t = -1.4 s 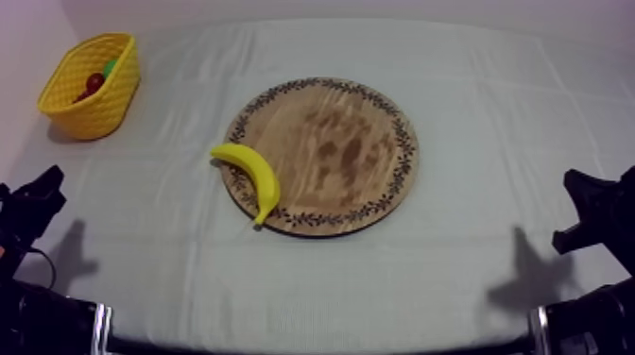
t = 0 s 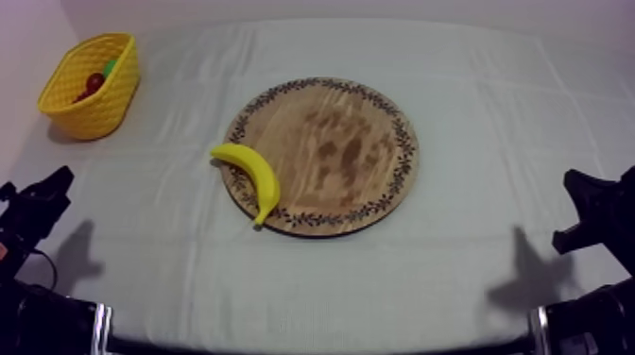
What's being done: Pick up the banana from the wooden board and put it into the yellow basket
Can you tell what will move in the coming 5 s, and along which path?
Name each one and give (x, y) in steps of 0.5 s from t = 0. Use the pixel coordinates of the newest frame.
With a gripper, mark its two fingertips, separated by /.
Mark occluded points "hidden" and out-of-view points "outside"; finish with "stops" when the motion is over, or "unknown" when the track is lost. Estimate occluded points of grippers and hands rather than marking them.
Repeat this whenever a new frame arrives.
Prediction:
yellow banana: (255, 177) (255, 177) (255, 177) (255, 177) (255, 177) (255, 177) (255, 177) (255, 178) (255, 181) (247, 165) (225, 121)
robot's left gripper: (68, 174)/(68, 174) (71, 133)/(71, 133) (80, 58)/(80, 58) (135, 45)/(135, 45) (192, 66)/(192, 66) (192, 92)/(240, 71) (193, 132)/(259, 106) (211, 158)/(272, 143) (220, 173)/(271, 165) (237, 168)/(259, 165) (209, 109)/(232, 105)

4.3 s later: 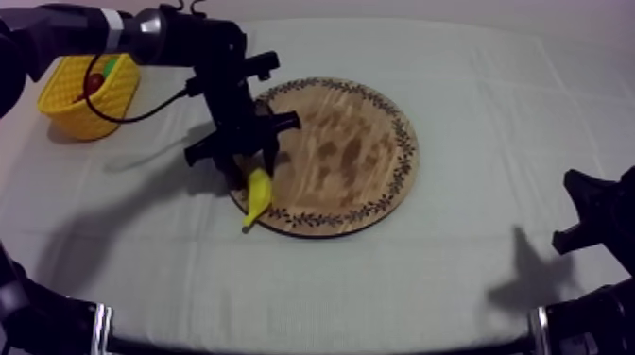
yellow banana: (255, 182) (234, 139) (184, 104) (116, 75) (71, 60) (101, 84) hidden hidden hidden hidden hidden
robot's left gripper: (232, 172)/(263, 168) (232, 141)/(254, 137) (147, 53)/(169, 46) (61, 25)/(79, 19) (43, 41)/(78, 30) (28, 37)/(68, 21) (16, 45)/(24, 41) (29, 113)/(29, 113) (60, 185)/(60, 185) (58, 177)/(58, 177) (57, 173)/(57, 173)

